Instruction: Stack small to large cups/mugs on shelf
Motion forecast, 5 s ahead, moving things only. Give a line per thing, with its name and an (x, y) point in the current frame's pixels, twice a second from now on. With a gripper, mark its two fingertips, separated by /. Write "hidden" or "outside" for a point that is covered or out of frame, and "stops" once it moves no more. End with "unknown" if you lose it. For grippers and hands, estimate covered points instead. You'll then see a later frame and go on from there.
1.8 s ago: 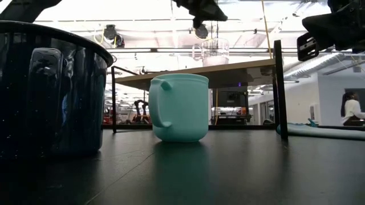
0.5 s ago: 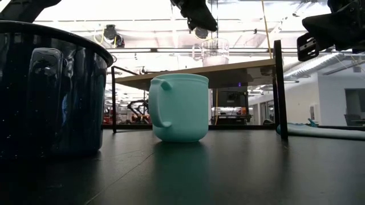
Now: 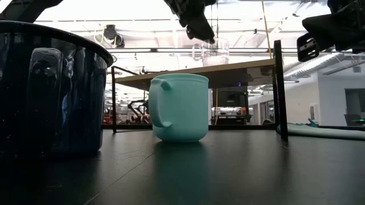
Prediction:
clear glass mug: (213, 53) (211, 54) (211, 54) (211, 54) (210, 54) (206, 46) (203, 38) (193, 31) (181, 24) (163, 23) (151, 33)
left gripper: (214, 37)/(212, 43) (212, 44)/(211, 49) (214, 43)/(213, 48) (214, 44)/(213, 47) (215, 44)/(214, 45) (212, 35)/(210, 36) (209, 26)/(207, 27) (198, 17)/(197, 19) (185, 11)/(184, 12) (168, 10)/(166, 11) (158, 19)/(156, 21)

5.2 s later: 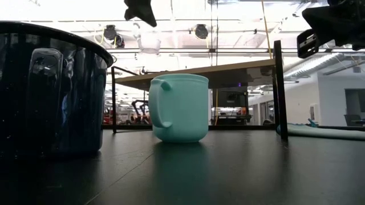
clear glass mug: (148, 39) (147, 50) (149, 57) (150, 60) stops
left gripper: (156, 26)/(154, 27) (157, 38)/(155, 39) (159, 45)/(157, 46) (160, 49)/(158, 50) (161, 48)/(159, 49) (161, 50)/(159, 51) (163, 52)/(161, 54) (163, 52)/(162, 54) (164, 53)/(162, 54) (163, 53)/(160, 55) (165, 52)/(159, 56)

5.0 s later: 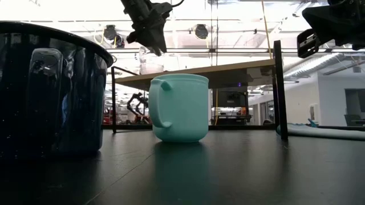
left gripper: (165, 52)/(159, 56) (149, 37)/(145, 39) (132, 21)/(129, 22) (116, 8)/(113, 9) (109, 23)/(106, 24) (102, 29)/(100, 31) (89, 22)/(86, 24) (87, 31)/(85, 34) (97, 26)/(94, 28) (108, 20)/(104, 23) (134, 16)/(130, 19)

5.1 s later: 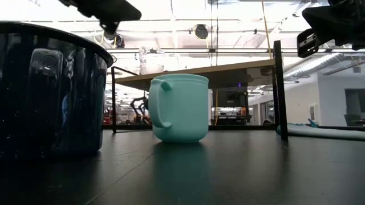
mint green mug: (179, 108) (179, 108) (179, 108) (179, 108) (179, 108) (179, 108) (179, 108) (177, 108) (173, 107) (167, 106) (165, 105)
left gripper: (141, 15)/(137, 18) (173, 31)/(171, 35) (185, 11)/(184, 20) (191, 30)/(189, 47) (185, 34)/(184, 50) (177, 53)/(176, 64) (170, 72)/(168, 78) (165, 83)/(164, 87) (162, 88)/(162, 91) (160, 87)/(160, 89) (165, 82)/(164, 83)

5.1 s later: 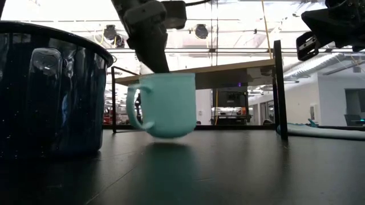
mint green mug: (165, 105) (161, 84) (156, 65) (148, 63) (144, 60) (148, 54) (161, 32) (177, 22) (195, 22) (195, 34) (191, 48)
left gripper: (166, 80)/(165, 82) (155, 66)/(154, 67) (144, 52)/(143, 54) (136, 51)/(134, 52) (131, 49)/(130, 51) (134, 46)/(132, 47) (147, 26)/(146, 28) (165, 16)/(164, 17) (183, 15)/(181, 17) (184, 26)/(182, 27) (180, 40)/(179, 42)

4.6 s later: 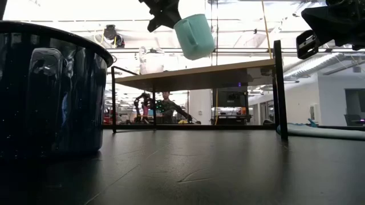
mint green mug: (194, 37) (190, 49) (187, 53) (185, 55) (186, 54) (188, 53) (189, 53) stops
left gripper: (183, 29)/(181, 30) (180, 41)/(178, 42) (178, 45)/(176, 47) (176, 47)/(174, 48) (177, 46)/(176, 47) (179, 46)/(177, 47) (180, 45)/(178, 46) (180, 44)/(177, 46) (180, 41)/(175, 42) (173, 24)/(169, 25) (167, 8)/(164, 8)

